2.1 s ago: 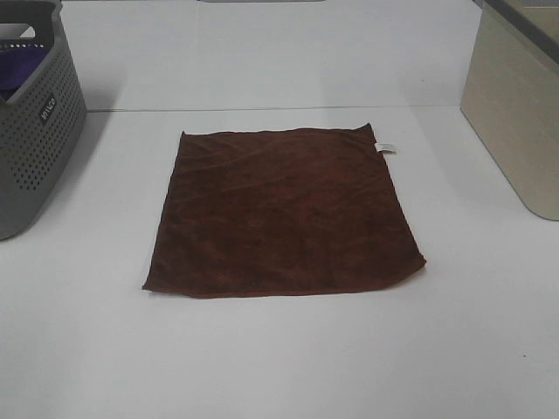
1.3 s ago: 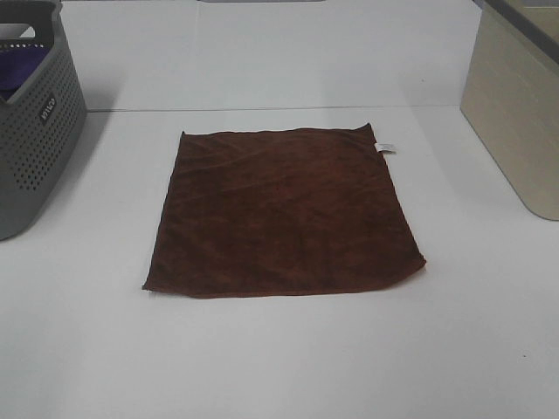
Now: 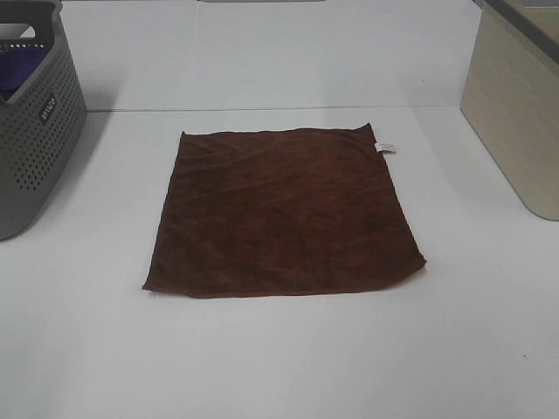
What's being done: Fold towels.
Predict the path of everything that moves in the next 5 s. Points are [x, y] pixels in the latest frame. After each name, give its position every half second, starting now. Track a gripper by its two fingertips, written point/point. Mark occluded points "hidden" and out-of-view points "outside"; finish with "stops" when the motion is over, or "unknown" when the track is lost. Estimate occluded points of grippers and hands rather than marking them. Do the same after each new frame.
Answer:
left gripper: outside outside outside outside outside outside [4, 204]/[0, 212] [52, 230]/[0, 237] [106, 243]/[36, 255] [133, 248]/[72, 268] [159, 244]/[104, 272]
right gripper: outside outside outside outside outside outside [552, 185]/[557, 192] [501, 201]/[557, 208] [460, 199]/[525, 211] [444, 178]/[498, 201] [443, 181]/[488, 210]

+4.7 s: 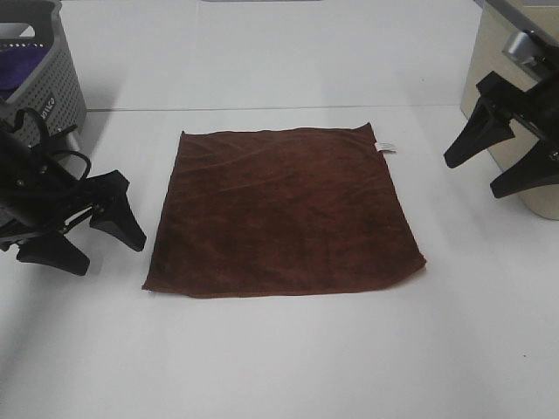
brown towel: [283, 213] [283, 213] [283, 213] [281, 214] [279, 214] [280, 218] [282, 222] [284, 199] [284, 176] [282, 166] [282, 163]
left gripper: [141, 249]/[84, 273] [175, 240]/[122, 271] [192, 238]/[146, 271] [201, 248]/[161, 269] [185, 259]/[169, 269] [164, 275]/[160, 281] [153, 285]/[146, 293] [159, 225]/[152, 232] [164, 169]/[158, 176] [167, 146]/[162, 154] [172, 143]/[167, 150]
right gripper: [448, 166]/[495, 196] [439, 195]/[481, 223] [415, 221]/[455, 250] [382, 243]/[412, 257] [378, 255]/[391, 260] [392, 265]/[397, 269] [405, 273]/[410, 278] [400, 208]/[406, 213] [392, 148]/[397, 153] [378, 130]/[382, 135] [369, 127]/[374, 133]

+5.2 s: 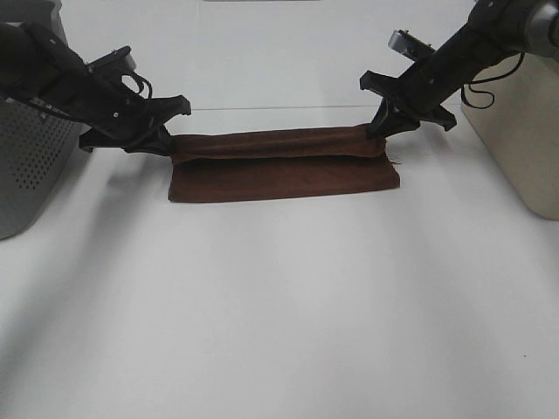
brown towel: [282, 165] [281, 171] [281, 171] [281, 171] [280, 172] [266, 175] [242, 173] [264, 167] [277, 170] [288, 173] [288, 174]
left gripper: [175, 148]/[170, 155] [189, 150]/[148, 163] [197, 152]/[156, 171] [201, 156]/[168, 177] [191, 172]/[187, 177] [175, 171]/[169, 176] [165, 138]/[160, 143] [232, 111]/[227, 115] [274, 125]/[269, 129] [305, 136]/[296, 141] [287, 138]/[264, 147]
right gripper: [368, 132]/[372, 137] [363, 119]/[401, 133] [366, 122]/[407, 136] [369, 125]/[411, 138] [369, 126]/[411, 139] [370, 127]/[412, 140] [370, 129]/[413, 141] [370, 129]/[413, 142] [370, 129]/[413, 142] [364, 127]/[406, 141] [332, 118]/[369, 137]

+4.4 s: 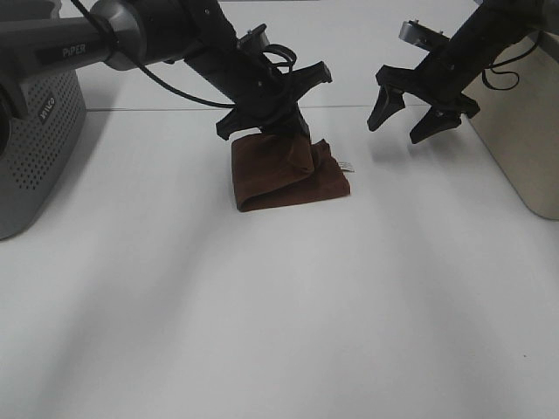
left gripper: [308, 136]/[302, 140] [291, 138]/[270, 146] [273, 139]/[239, 152] [250, 146]/[205, 159] [240, 155]/[194, 165] [240, 145]/[193, 155] [189, 25]/[131, 27] outside outside outside outside
right gripper: [370, 129]/[413, 142] [338, 120]/[376, 138] [306, 110]/[339, 133] [275, 110]/[304, 135] [301, 131]/[329, 156] [322, 110]/[352, 132] [347, 51]/[394, 55] [442, 46]/[506, 43] [536, 235]/[555, 242] outside outside

